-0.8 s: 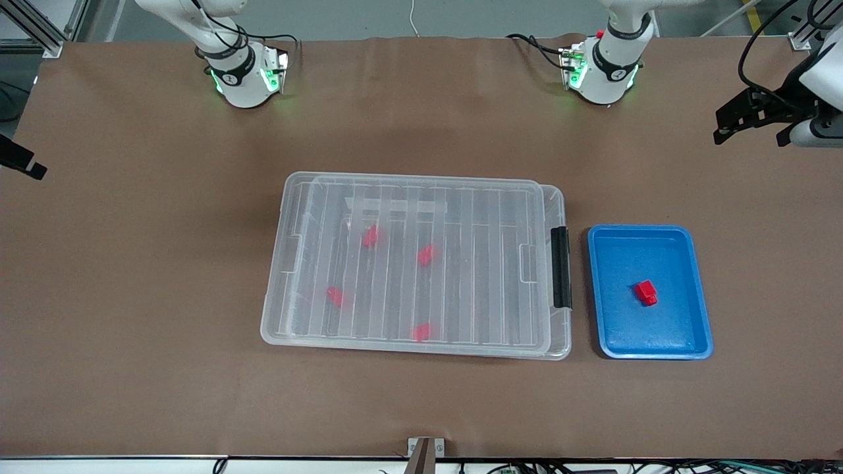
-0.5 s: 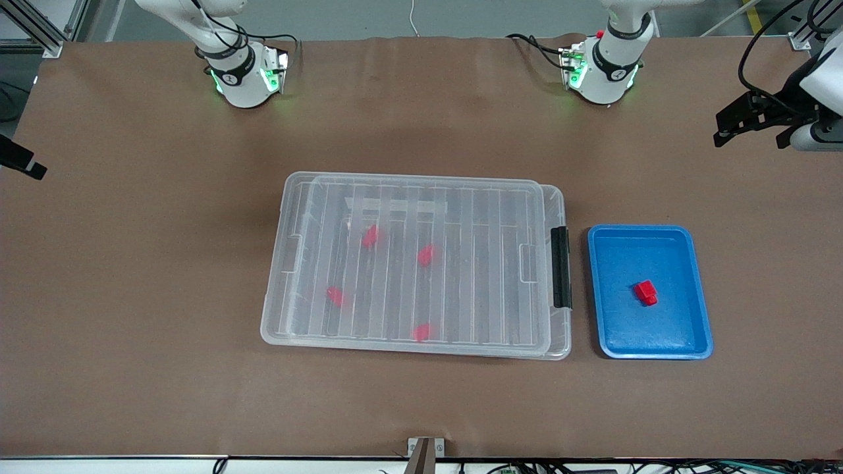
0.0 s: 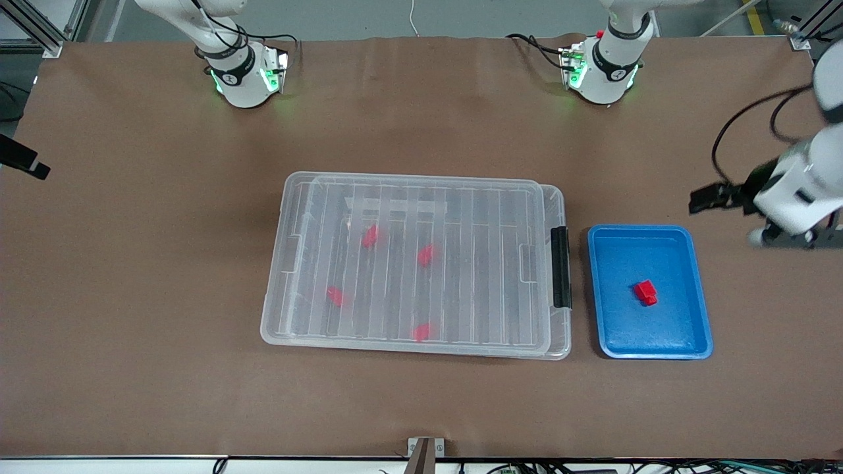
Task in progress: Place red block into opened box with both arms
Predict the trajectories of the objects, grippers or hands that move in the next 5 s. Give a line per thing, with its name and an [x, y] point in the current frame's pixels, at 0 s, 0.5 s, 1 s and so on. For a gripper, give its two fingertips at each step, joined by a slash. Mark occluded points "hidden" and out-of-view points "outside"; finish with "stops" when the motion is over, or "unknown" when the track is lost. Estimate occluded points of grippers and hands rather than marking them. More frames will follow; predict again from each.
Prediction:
clear plastic lid: [411, 262] [411, 262] [411, 262] [411, 262] [402, 262] [358, 260] [322, 258] [311, 257] stops
red block: [645, 292] [645, 292] [645, 292] [645, 292] [640, 296] [615, 281] hidden hidden hidden hidden hidden
robot's left gripper: [693, 210]/[743, 210] [654, 280]/[693, 274] [633, 294]/[667, 283] [631, 295]/[650, 288] [636, 297]/[648, 293] [616, 278]/[631, 273] [545, 257]/[560, 252] [495, 261]/[509, 257] [483, 275]/[496, 273] [477, 276]/[500, 276] [480, 284]/[519, 282]
robot's right gripper: outside/[46, 174] [123, 197]/[173, 197] [243, 237]/[285, 240] [250, 248]/[289, 251] [243, 248]/[282, 252] [191, 243]/[231, 250] [147, 241]/[189, 247] [101, 238]/[151, 246] outside/[37, 169] outside/[47, 188] [5, 174]/[57, 180]

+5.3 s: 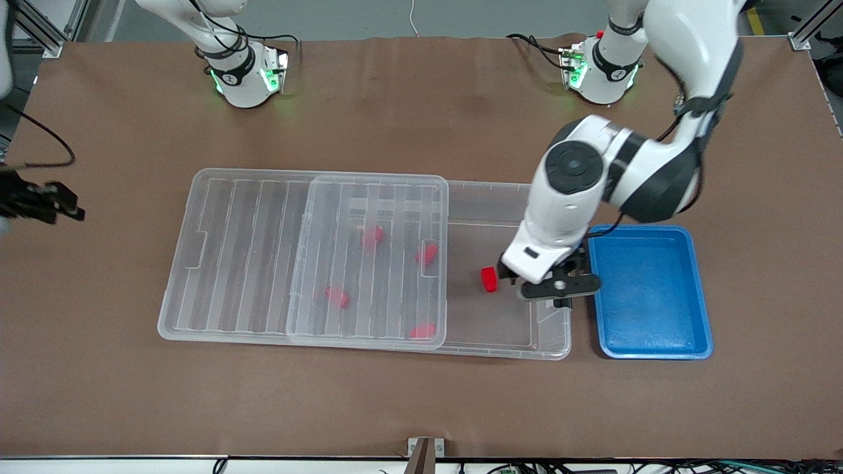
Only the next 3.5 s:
clear plastic lid: [311, 257] [311, 257] [314, 257] [351, 259] [391, 261] [402, 262] [408, 262] [411, 262]
robot's left gripper: [515, 281]/[560, 275] [639, 250]/[694, 243] [729, 201]/[794, 197] [729, 159]/[788, 158] [710, 148]/[767, 148] stops
robot's right gripper: [55, 220]/[82, 217] [135, 247]/[135, 246] [165, 248]/[165, 248] [210, 249]/[210, 249] [260, 251]/[260, 251] [271, 253]/[272, 253] [212, 254]/[232, 253] [34, 183]/[83, 190]

